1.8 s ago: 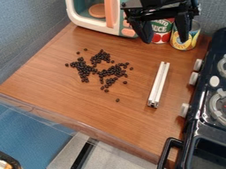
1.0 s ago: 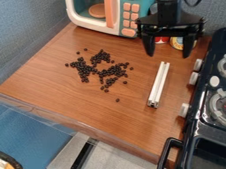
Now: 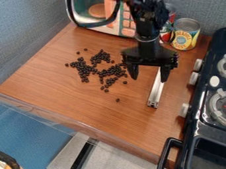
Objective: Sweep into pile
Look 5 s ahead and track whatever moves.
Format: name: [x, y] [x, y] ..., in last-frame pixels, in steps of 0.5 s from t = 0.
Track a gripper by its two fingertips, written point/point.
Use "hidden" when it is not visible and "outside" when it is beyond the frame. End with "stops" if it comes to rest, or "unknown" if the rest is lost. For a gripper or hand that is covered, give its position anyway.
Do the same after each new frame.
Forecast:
silver aluminum bar: [159, 85] [159, 85] [159, 85] [160, 84] [160, 84] [158, 83] [147, 80] [135, 76] [121, 72] [104, 67] [91, 65]
dark coffee beans: [100, 69] [100, 69] [100, 69] [100, 69] [100, 69] [100, 69] [100, 69] [100, 69] [97, 68] [89, 66] [79, 64]
black robot gripper: [135, 79]/[163, 82] [143, 81]/[171, 83] [150, 82]/[175, 84] [152, 83]/[172, 84] [154, 83]/[169, 84] [153, 82]/[165, 83] [142, 79]/[154, 81] [129, 75]/[141, 77] [116, 71]/[127, 73] [99, 67]/[110, 68] [86, 64]/[96, 65]

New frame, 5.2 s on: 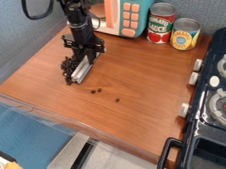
silver aluminum bar: [87, 64] [85, 64] [92, 66] [107, 73] [119, 74] [123, 89] [126, 92] [129, 95] [129, 96] stops
black robot gripper: [81, 63]/[91, 64] [79, 62]/[90, 64] [86, 64]/[96, 67] [100, 69]/[111, 71] [111, 69]/[123, 72] [116, 85]/[128, 89] [119, 88]/[130, 92] [122, 91]/[133, 95] [122, 92]/[133, 97] [122, 93]/[133, 98] [121, 93]/[132, 98]

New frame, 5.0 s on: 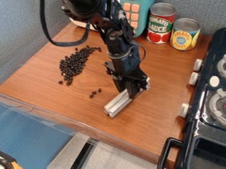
silver aluminum bar: [127, 98] [114, 83] [101, 77] [92, 74] [87, 70] [82, 69] [81, 71] [87, 72] [93, 73] [95, 74] [95, 74]
black robot gripper: [121, 93]/[132, 98] [108, 79]/[118, 83] [96, 73]/[106, 77] [86, 70]/[95, 74] [82, 67]/[91, 71] [77, 65]/[86, 69] [75, 66]/[84, 70] [81, 70]/[94, 74] [86, 73]/[104, 78] [88, 76]/[109, 81] [85, 79]/[107, 84]

